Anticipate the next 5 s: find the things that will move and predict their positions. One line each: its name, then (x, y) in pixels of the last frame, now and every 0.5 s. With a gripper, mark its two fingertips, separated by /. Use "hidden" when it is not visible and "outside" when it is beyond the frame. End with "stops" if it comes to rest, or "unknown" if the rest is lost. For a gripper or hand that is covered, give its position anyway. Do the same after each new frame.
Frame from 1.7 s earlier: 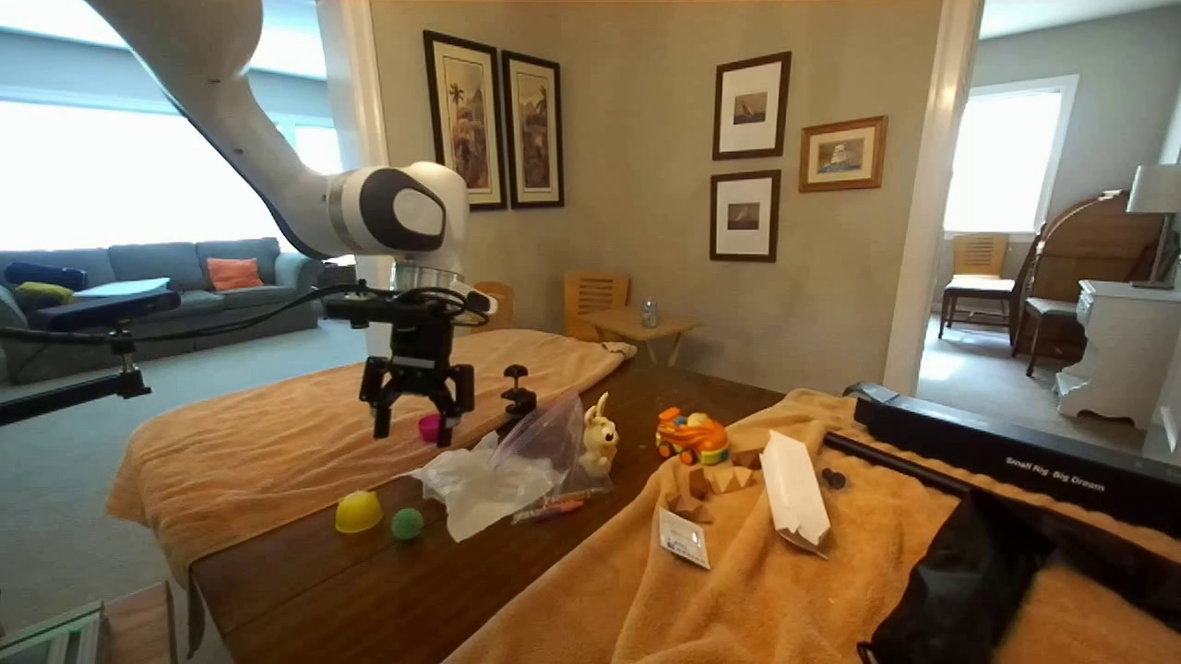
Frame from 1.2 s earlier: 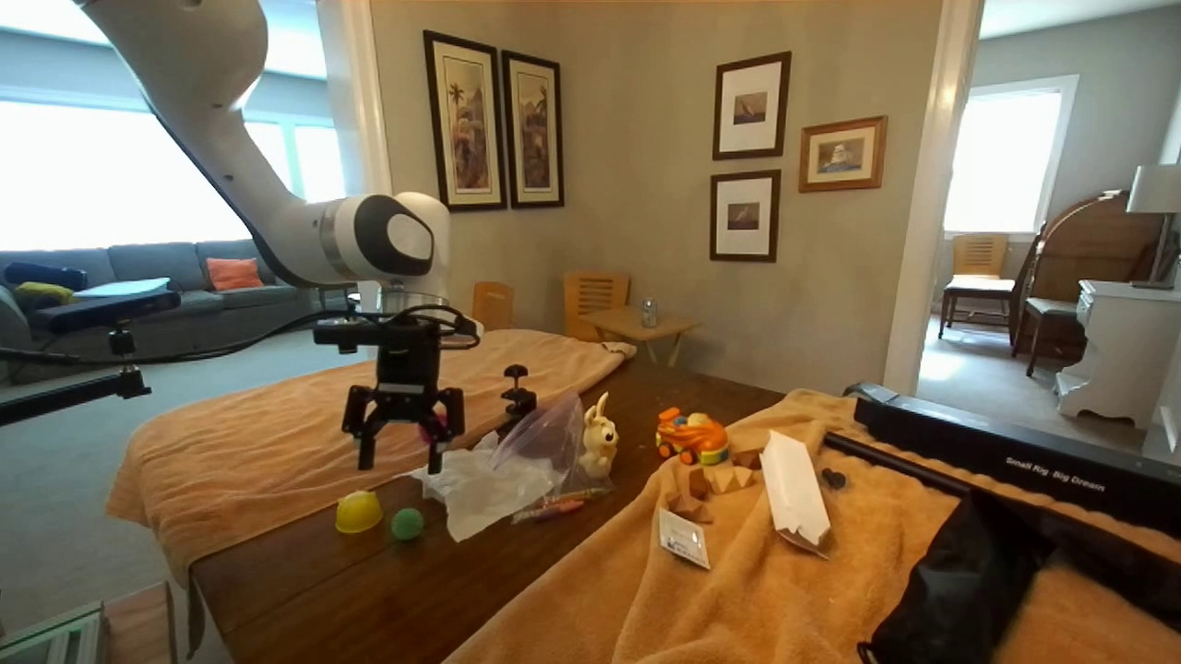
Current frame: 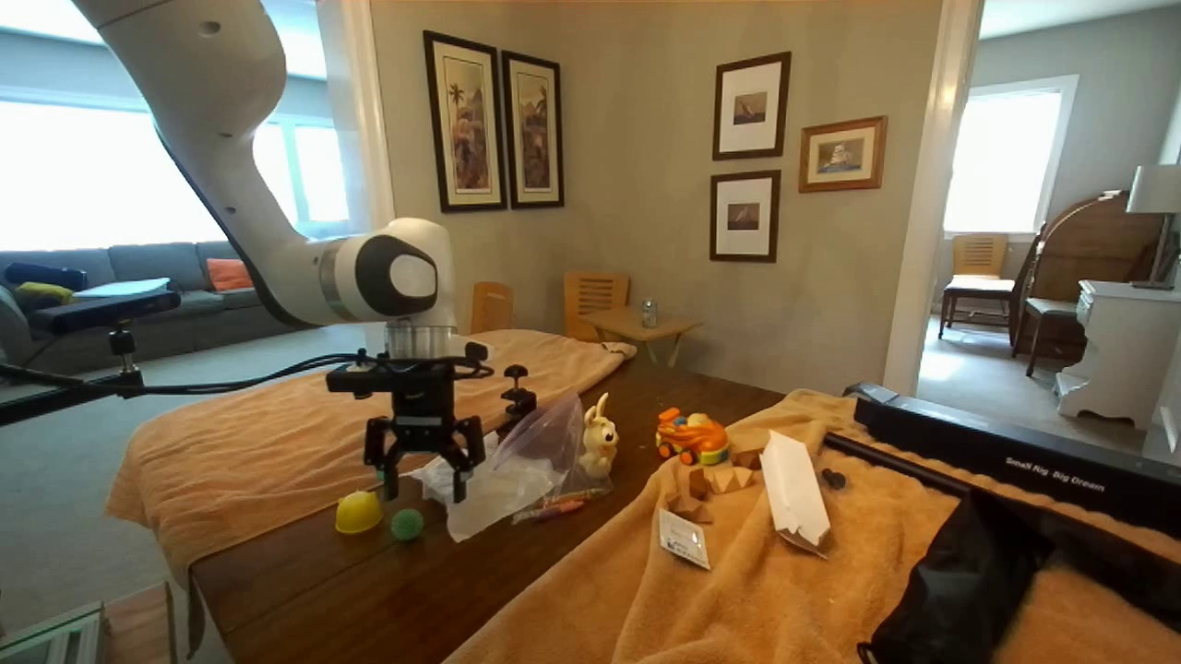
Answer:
green ball: (406, 524) (406, 524) (406, 524) (406, 524) (404, 525) (395, 528) (389, 530) (390, 525) (392, 494) (368, 451) (397, 443)
gripper: (458, 498)/(396, 497) (456, 501)/(393, 499) (450, 498)/(389, 493) (440, 505)/(379, 498) (429, 513)/(368, 506) (407, 522)/(378, 518) (394, 519)/(391, 519) (395, 518)/(394, 517) (400, 479)/(399, 478) (376, 432)/(374, 431) (399, 424)/(398, 424)

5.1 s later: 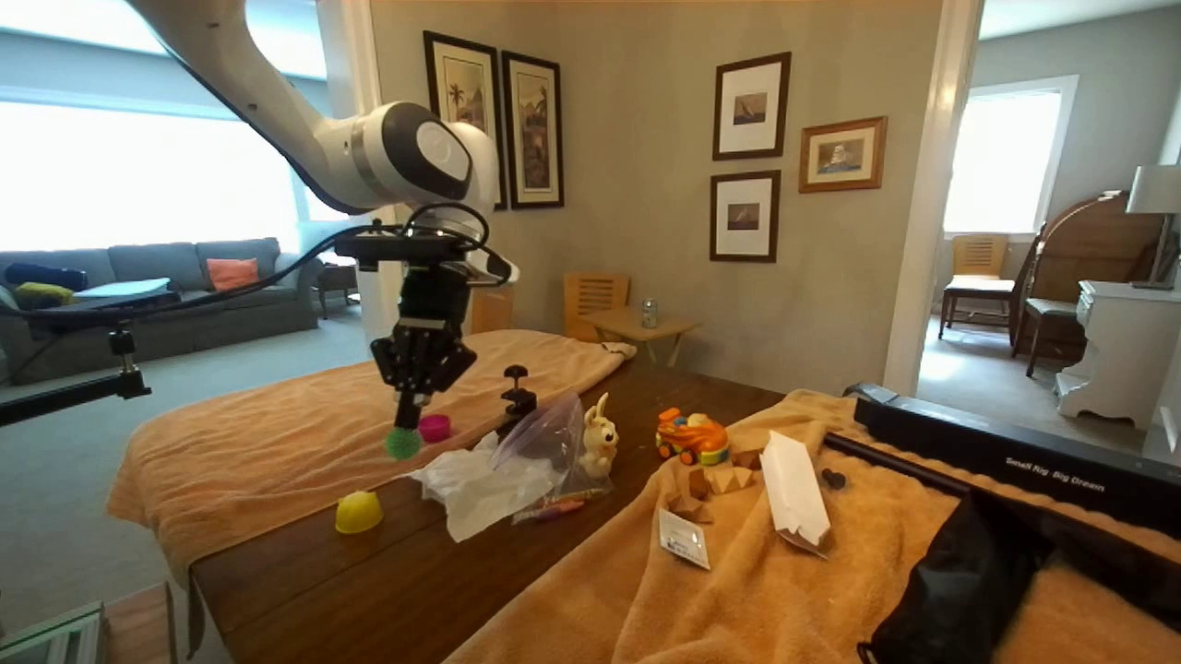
green ball: (402, 443) (466, 442) (513, 438) (525, 429) (527, 420) (524, 416) (522, 411) (515, 404) (497, 399) (486, 401) (461, 401)
gripper: (409, 426)/(407, 426) (488, 430)/(486, 430) (516, 426)/(514, 426) (528, 414)/(527, 414) (530, 408)/(529, 408) (527, 405)/(526, 405) (521, 400)/(520, 400) (514, 395)/(513, 395) (496, 389)/(495, 389) (487, 390)/(486, 390) (464, 396)/(463, 396)

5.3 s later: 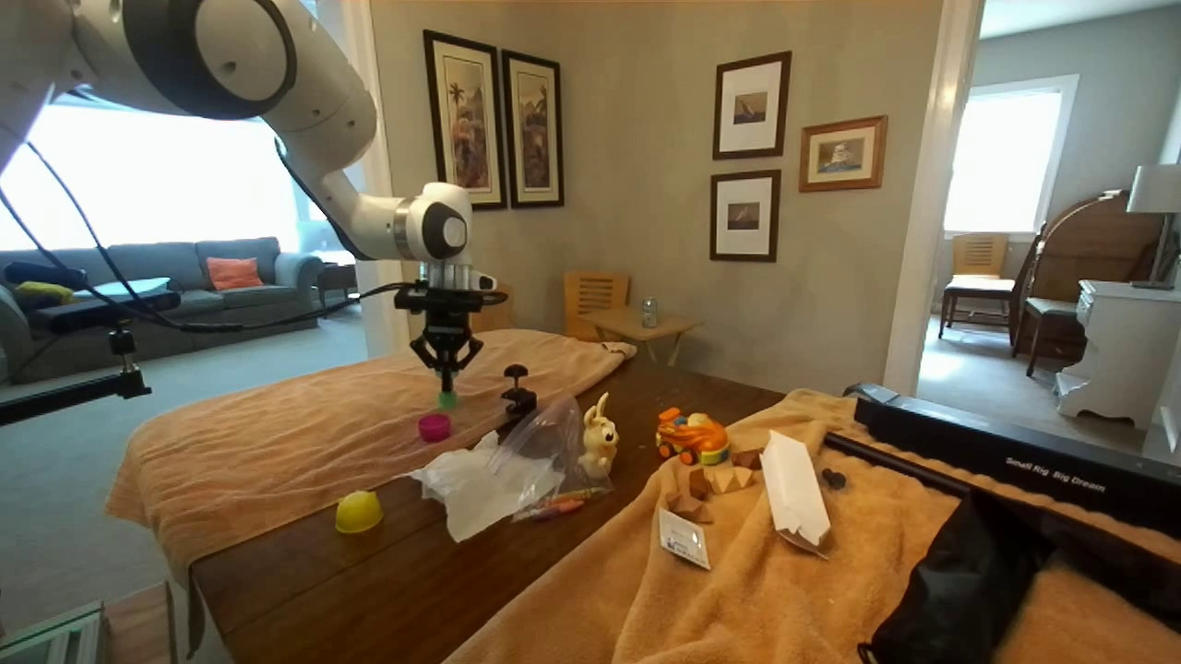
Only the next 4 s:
green ball: (447, 400) (438, 395) (437, 405) (436, 417) stops
gripper: (450, 390)/(449, 390) (441, 384)/(439, 384) (436, 393)/(435, 393) (441, 393)/(427, 393) (453, 386)/(414, 384) (478, 344)/(429, 341) (491, 331)/(445, 325) stops

